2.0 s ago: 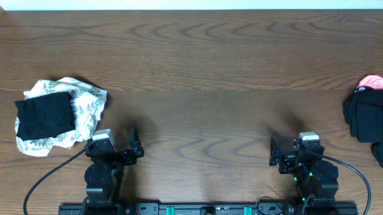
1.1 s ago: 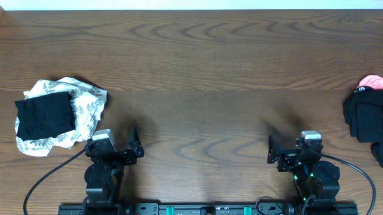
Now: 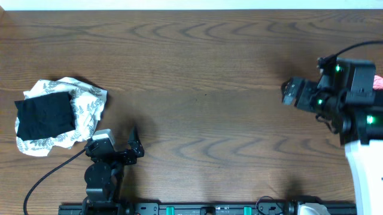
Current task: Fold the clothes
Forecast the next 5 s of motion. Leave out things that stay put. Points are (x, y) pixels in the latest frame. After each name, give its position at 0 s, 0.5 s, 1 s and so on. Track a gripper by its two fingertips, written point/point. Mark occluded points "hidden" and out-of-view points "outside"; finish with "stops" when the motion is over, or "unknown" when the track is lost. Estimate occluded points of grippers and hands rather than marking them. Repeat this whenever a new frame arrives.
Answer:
black shirt with white logo: (369, 118) (367, 116) (367, 115) (366, 111) (354, 93) (294, 73) (284, 81) (278, 85) (278, 85) (276, 86) (266, 90)
robot's right gripper: (287, 85)/(318, 95) (359, 108)/(382, 135) (360, 113)/(377, 138) (361, 123)/(362, 124) (351, 60)/(351, 60) (290, 46)/(290, 46) (262, 54)/(263, 54) (205, 56)/(223, 56) (246, 81)/(267, 84) (261, 110)/(272, 110) (244, 85)/(244, 85)

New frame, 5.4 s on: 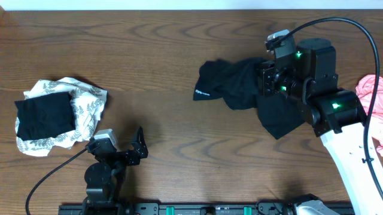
black shirt with white logo: (259, 93) (256, 97) (253, 105) (238, 105) (229, 105) (225, 105) (225, 104) (224, 103) (228, 102) (248, 101) (263, 100)
robot's left gripper: (114, 132)/(141, 129) (124, 129)/(151, 131) (126, 129)/(152, 132) (130, 130)/(155, 134) (133, 131)/(157, 135) (134, 133)/(158, 136) (135, 133)/(158, 136) (135, 133)/(158, 136) (135, 133)/(158, 136) (135, 132)/(158, 135) (141, 130)/(159, 133)
robot's right gripper: (257, 66)/(257, 66) (252, 77)/(252, 77) (279, 71)/(279, 71) (239, 65)/(239, 65) (225, 59)/(245, 52) (219, 86)/(238, 79) (205, 123)/(223, 112) (227, 122)/(227, 122) (245, 91)/(245, 91) (288, 75)/(289, 75) (275, 79)/(278, 79)

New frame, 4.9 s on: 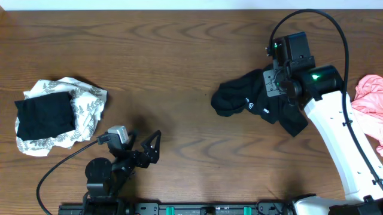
black shirt with white logo: (263, 100) (264, 101) (262, 100) (257, 97) (260, 95) (260, 94) (241, 99) (251, 101) (258, 104) stops
robot's left gripper: (138, 130)/(160, 134) (145, 131)/(161, 132) (157, 110)/(174, 111) (153, 115)/(172, 114) (153, 115)/(172, 114) (153, 115)/(172, 114) (153, 115)/(172, 114) (165, 107)/(184, 111) (173, 110)/(191, 114) (190, 103)/(208, 109) (197, 101)/(214, 106)
robot's right gripper: (275, 78)/(279, 78) (278, 79)/(278, 79) (246, 90)/(268, 85) (235, 96)/(248, 92) (231, 94)/(255, 87) (236, 96)/(247, 93) (242, 85)/(242, 85) (293, 69)/(293, 69) (278, 84)/(279, 84) (279, 88)/(307, 87) (274, 88)/(301, 87)

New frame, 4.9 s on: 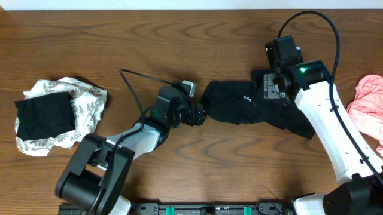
black shirt with white logo: (259, 105) (259, 105) (254, 103) (236, 103) (226, 104) (226, 104) (230, 103) (234, 101) (222, 96) (186, 93) (185, 95)
robot's left gripper: (194, 101)/(211, 107) (201, 101)/(218, 103) (201, 107)/(202, 107) (177, 80)/(177, 81) (173, 81)/(174, 81) (173, 82)/(174, 82) (170, 85)/(170, 86) (153, 85)/(154, 85) (145, 63)/(146, 63) (142, 37)/(142, 38) (150, 44)/(151, 44)
robot's right gripper: (275, 87)/(302, 87) (273, 88)/(300, 87) (275, 85)/(303, 86) (265, 89)/(294, 88) (218, 100)/(244, 88) (209, 111)/(229, 98) (265, 90)/(265, 90) (311, 90)/(315, 91) (306, 86)/(310, 87) (274, 71)/(293, 69) (237, 68)/(253, 61)

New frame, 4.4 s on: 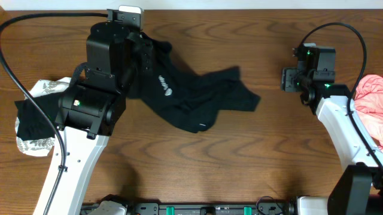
black shirt with white logo: (187, 93) (185, 94) (188, 103) (191, 110) (191, 110) (191, 110) (192, 110) (193, 108) (202, 106) (197, 129) (196, 122)
robot's left gripper: (141, 37)/(141, 38) (147, 40)/(148, 40) (153, 37)/(154, 38) (155, 69)/(163, 73) (174, 101)/(182, 105) (186, 120)/(198, 128) (191, 122)/(203, 135) (196, 123)/(196, 123) (195, 100)/(195, 100) (182, 100)/(183, 101) (197, 80)/(198, 81)
robot's right gripper: (283, 74)/(304, 73) (244, 69)/(260, 62) (223, 68)/(238, 60) (223, 79)/(239, 72) (236, 81)/(256, 78) (270, 76)/(291, 80) (269, 76)/(291, 80) (268, 76)/(289, 80) (260, 78)/(279, 77) (224, 82)/(238, 74) (227, 87)/(235, 84)

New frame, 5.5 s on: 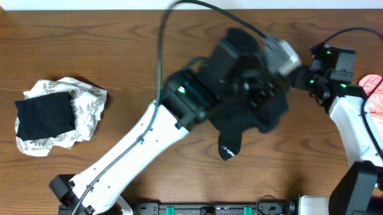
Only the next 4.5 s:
black shirt with white logo: (247, 110) (251, 132) (202, 127) (204, 110) (187, 93) (188, 94) (189, 95) (189, 96) (191, 94) (208, 80)
robot's left gripper: (286, 83)/(286, 84) (226, 86)/(227, 87) (211, 74)/(212, 75) (188, 41)/(189, 42) (172, 29)/(173, 29) (175, 29)/(175, 29) (175, 29)/(176, 29) (175, 28)/(176, 29) (173, 29)/(174, 29) (162, 26)/(163, 26)
robot's right gripper: (293, 71)/(303, 73) (272, 71)/(287, 70) (243, 87)/(260, 80) (222, 106)/(236, 98) (214, 108)/(227, 95) (200, 103)/(213, 87) (206, 95)/(216, 86) (203, 93)/(213, 84) (214, 89)/(214, 89) (278, 60)/(278, 60)

